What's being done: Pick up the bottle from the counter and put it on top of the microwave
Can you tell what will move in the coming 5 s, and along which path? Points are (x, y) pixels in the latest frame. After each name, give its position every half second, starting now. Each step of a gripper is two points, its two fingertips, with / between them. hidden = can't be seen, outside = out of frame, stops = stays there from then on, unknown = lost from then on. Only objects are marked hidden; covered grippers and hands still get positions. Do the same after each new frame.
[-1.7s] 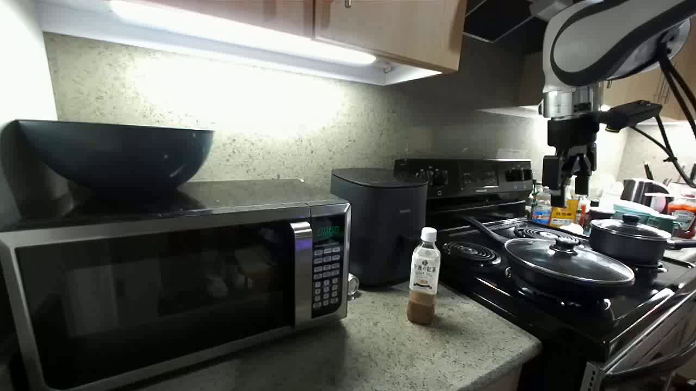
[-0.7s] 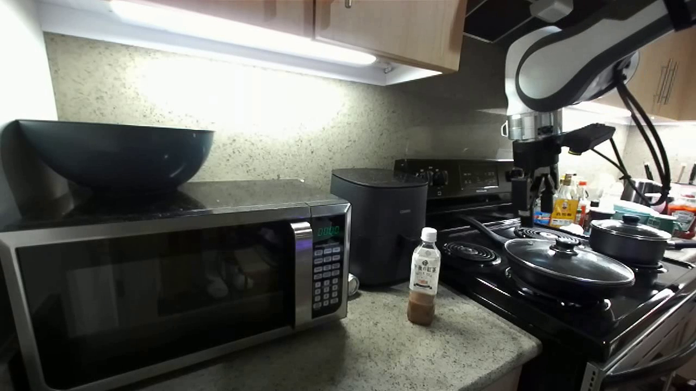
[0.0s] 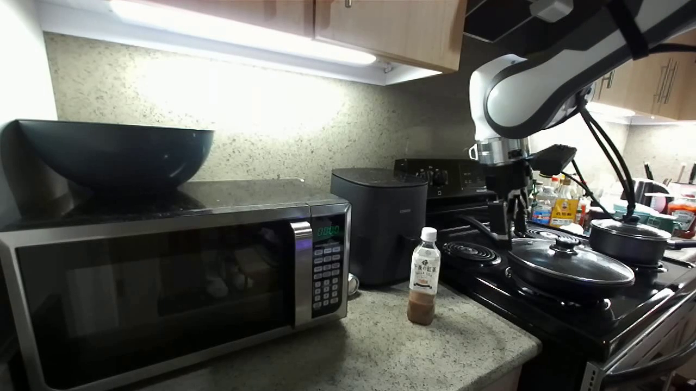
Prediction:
plastic milk tea bottle: (424, 278) (424, 278) (424, 278) (424, 278) (424, 278) (424, 278) (424, 278) (424, 278) (423, 276) (425, 270) (426, 257)
gripper: (521, 232)/(507, 249) (500, 238)/(486, 254) (480, 244)/(467, 260) (472, 249)/(460, 265) (451, 253)/(434, 266) (448, 252)/(431, 264) (443, 247)/(426, 259) (439, 246)/(424, 256) (435, 248)/(427, 253) (435, 247)/(426, 253) (439, 225)/(430, 229)

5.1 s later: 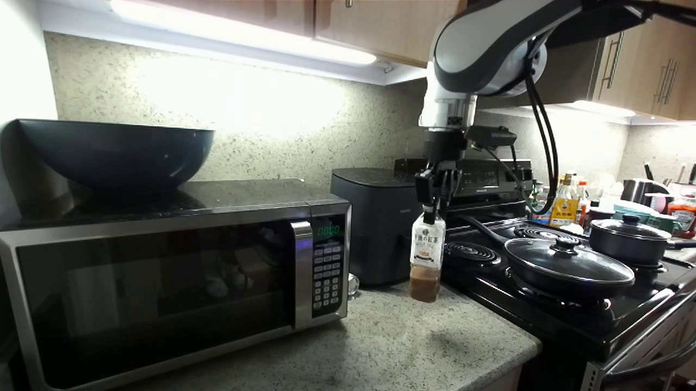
plastic milk tea bottle: (426, 252) (436, 248) (405, 219) (377, 196) (368, 188) (395, 255) (414, 310) stops
gripper: (440, 220)/(430, 224) (453, 214)/(442, 215) (434, 198)/(424, 200) (388, 156)/(378, 160) (383, 157)/(372, 161) (357, 86)/(344, 89) (347, 46)/(329, 49) (358, 60)/(332, 65) (391, 126)/(364, 134) (407, 154)/(380, 163) (418, 190)/(390, 200)

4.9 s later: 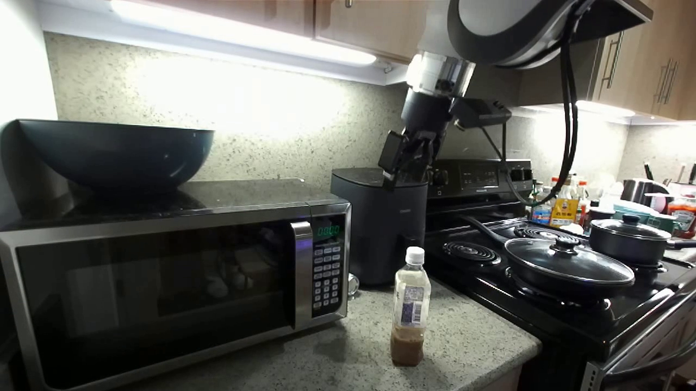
gripper: (415, 180)/(388, 190) (438, 246)/(409, 258) (437, 249)/(408, 261) (430, 266)/(405, 282) (420, 273)/(408, 284) (423, 270)/(410, 285) (440, 268)/(440, 288) (439, 269)/(443, 289) (418, 269)/(420, 291) (420, 275)/(419, 291) (421, 280)/(419, 290)

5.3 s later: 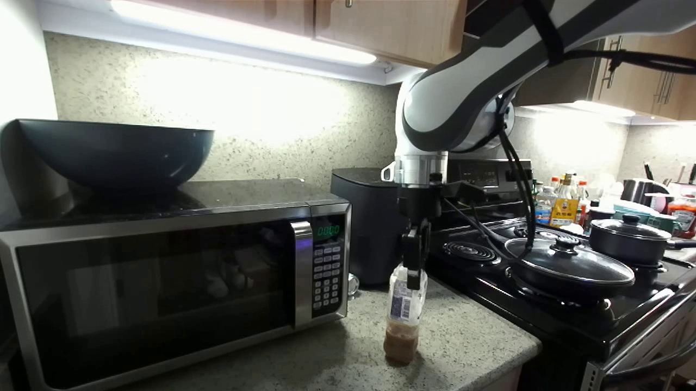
plastic milk tea bottle: (406, 306) (388, 286) (384, 285) (349, 209) (338, 165) (323, 160) (308, 154) (302, 151) (301, 150) stops
gripper: (419, 279)/(415, 288) (403, 252)/(390, 261) (401, 255)/(389, 265) (364, 179)/(350, 188) (346, 130)/(328, 136) (334, 111)/(315, 115) (317, 106)/(297, 108) (314, 120)/(295, 118) (315, 121)/(295, 117) (311, 121)/(292, 118) (307, 121)/(289, 120)

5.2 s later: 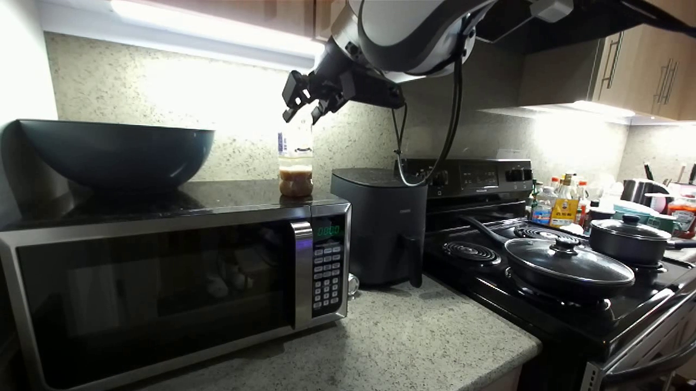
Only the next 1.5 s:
gripper: (309, 123)/(287, 121) (321, 172)/(287, 178) (330, 182)/(298, 195) (357, 178)/(325, 195)

